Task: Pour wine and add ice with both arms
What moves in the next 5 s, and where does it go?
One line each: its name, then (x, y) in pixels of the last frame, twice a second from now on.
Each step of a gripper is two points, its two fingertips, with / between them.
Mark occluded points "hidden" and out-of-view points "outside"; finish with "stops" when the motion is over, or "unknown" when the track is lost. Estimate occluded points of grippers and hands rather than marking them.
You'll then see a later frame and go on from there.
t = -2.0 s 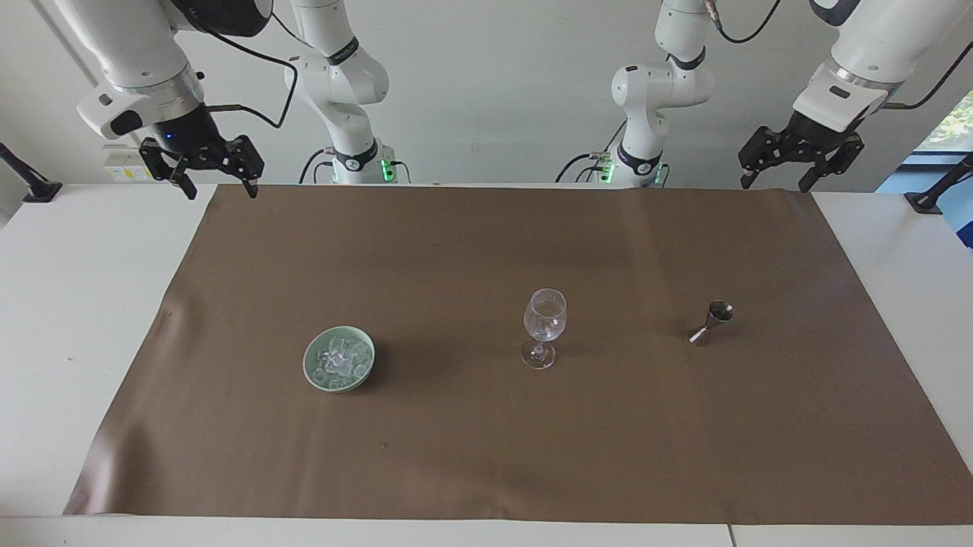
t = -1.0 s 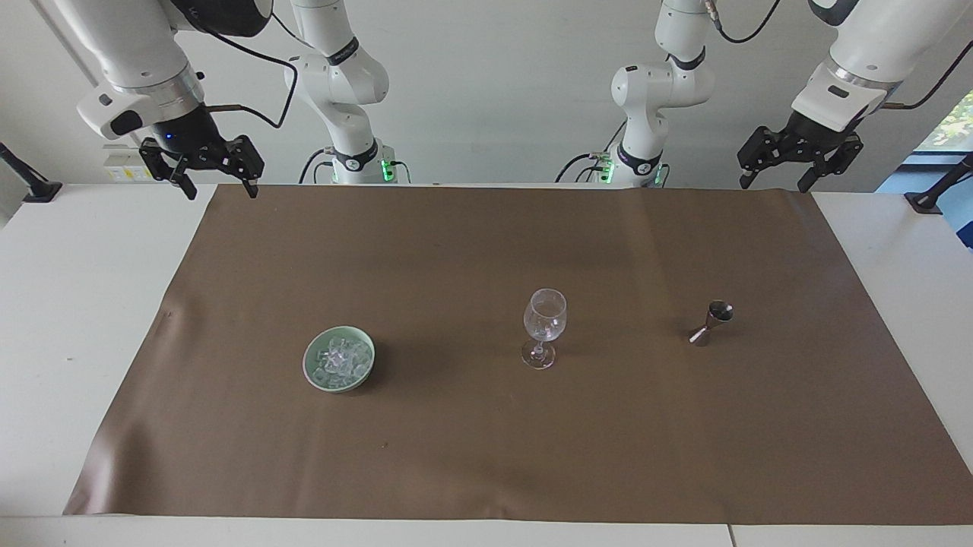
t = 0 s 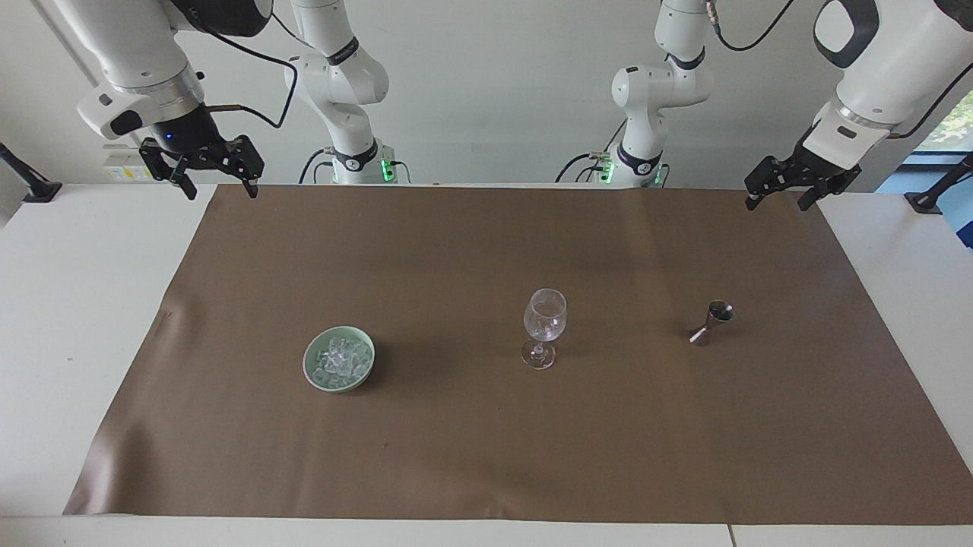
robot's left gripper: (752, 206)/(801, 206) (758, 226)/(796, 217) (756, 243)/(778, 222) (755, 272)/(762, 244) (757, 288)/(755, 256) (767, 297)/(755, 262) (766, 308)/(746, 272) (753, 318)/(732, 281) (734, 326)/(714, 290) (724, 335)/(703, 298) (718, 339)/(697, 303)

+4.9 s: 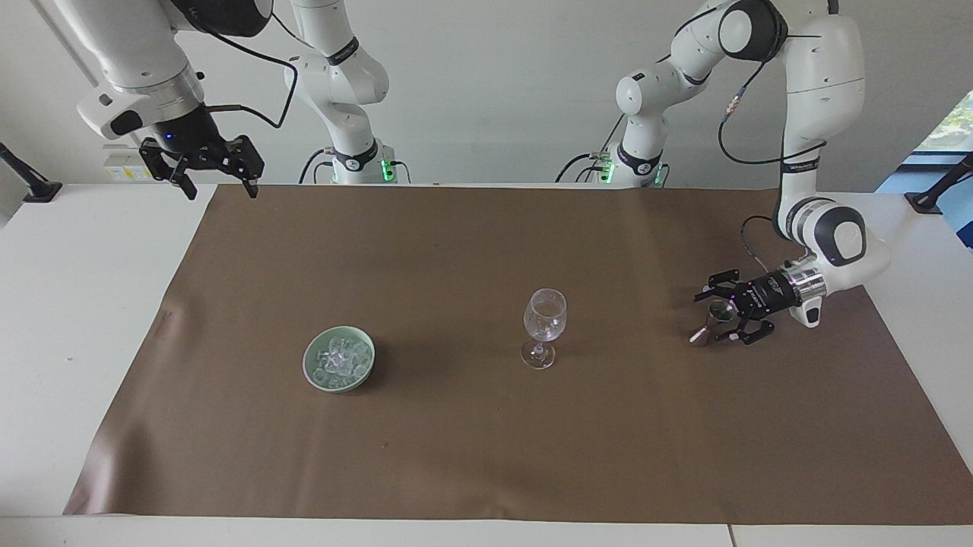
steel jigger: (710, 322) (710, 322) (709, 321) (705, 319) (703, 318) (699, 317) (693, 312) (670, 300) (642, 292) (616, 289) (606, 293)
robot's left gripper: (718, 338)/(697, 302) (712, 337)/(695, 308) (710, 335)/(696, 311) (704, 329)/(698, 320) (703, 329)/(698, 320) (697, 328)/(692, 320) (693, 327)/(688, 318) (671, 309)/(667, 300) (636, 306)/(632, 296) (611, 302)/(607, 292) (605, 306)/(601, 296)

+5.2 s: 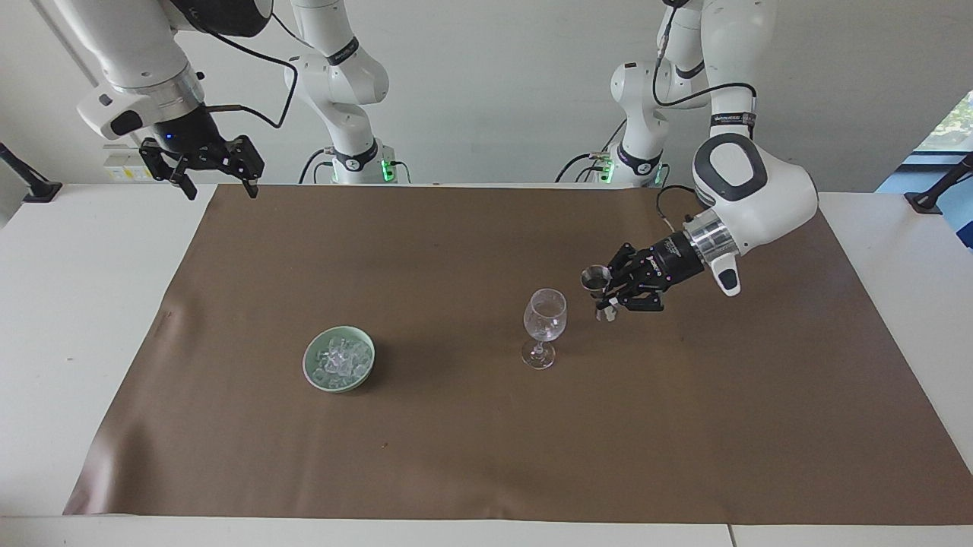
steel jigger: (602, 295) (588, 299) (585, 307) (590, 310) (587, 309) (586, 309) (585, 310) (583, 311) (586, 314) stops
robot's left gripper: (599, 307)/(595, 298) (585, 312)/(580, 302) (584, 319)/(579, 311) (587, 322)/(582, 314) (584, 322)/(580, 314) (585, 323)/(581, 316) (583, 323)/(580, 316) (580, 323)/(578, 317) (585, 326)/(584, 320) stops

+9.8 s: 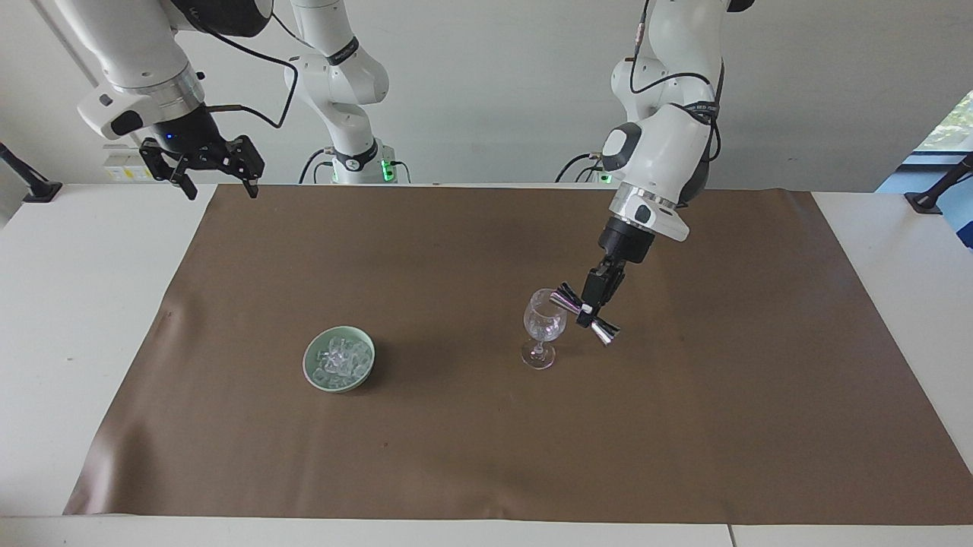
steel jigger: (584, 315) (584, 315) (584, 315) (585, 313) (597, 303) (608, 291) (626, 280) (645, 283) (660, 288) (675, 301) (692, 317)
robot's left gripper: (583, 325)/(586, 324) (583, 325)/(586, 324) (583, 325)/(586, 324) (582, 325)/(586, 323) (588, 313)/(590, 309) (606, 304)/(605, 298) (620, 287)/(619, 279) (642, 298)/(641, 289) (653, 298)/(651, 288) (671, 312)/(669, 302) (688, 330)/(685, 320)
robot's right gripper: (195, 196)/(252, 195) (197, 196)/(254, 194) (199, 197)/(257, 195) (200, 198)/(257, 196) (201, 198)/(258, 196) (204, 204)/(262, 202) (245, 255)/(300, 252) (274, 309)/(325, 305) (312, 337)/(361, 334) (313, 338)/(358, 344) (318, 338)/(356, 355)

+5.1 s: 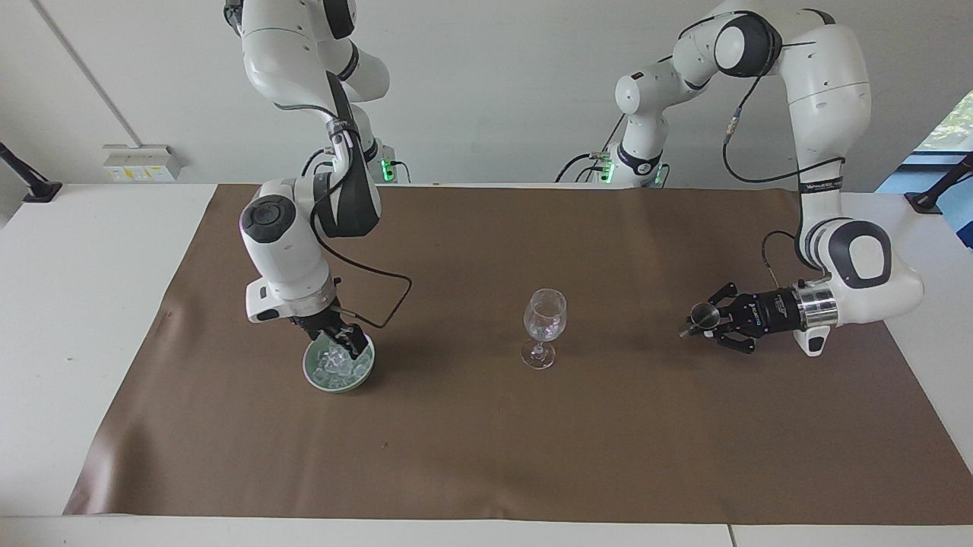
steel jigger: (696, 321) (705, 325) stops
clear ice cube: (347, 360) (347, 360) (347, 360) (347, 360) (347, 363) (346, 365) (345, 365) (349, 364) (391, 345) (470, 307) (525, 279)
robot's left gripper: (692, 333)/(689, 323) (699, 337)/(696, 327) (705, 340)/(702, 330) (708, 341)/(705, 331) (706, 340)/(703, 330) (709, 339)/(705, 330) (708, 339)/(704, 330) (705, 339)/(702, 329) (705, 340)/(702, 328) (709, 344)/(702, 324) (715, 348)/(705, 315)
robot's right gripper: (318, 339)/(355, 356) (313, 345)/(347, 363) (320, 348)/(348, 365) (323, 349)/(348, 366) (325, 351)/(348, 369) (328, 354)/(346, 369) (333, 359)/(342, 366) (334, 360)/(343, 367) (378, 344)/(389, 349) (472, 304)/(486, 304) (518, 282)/(532, 278)

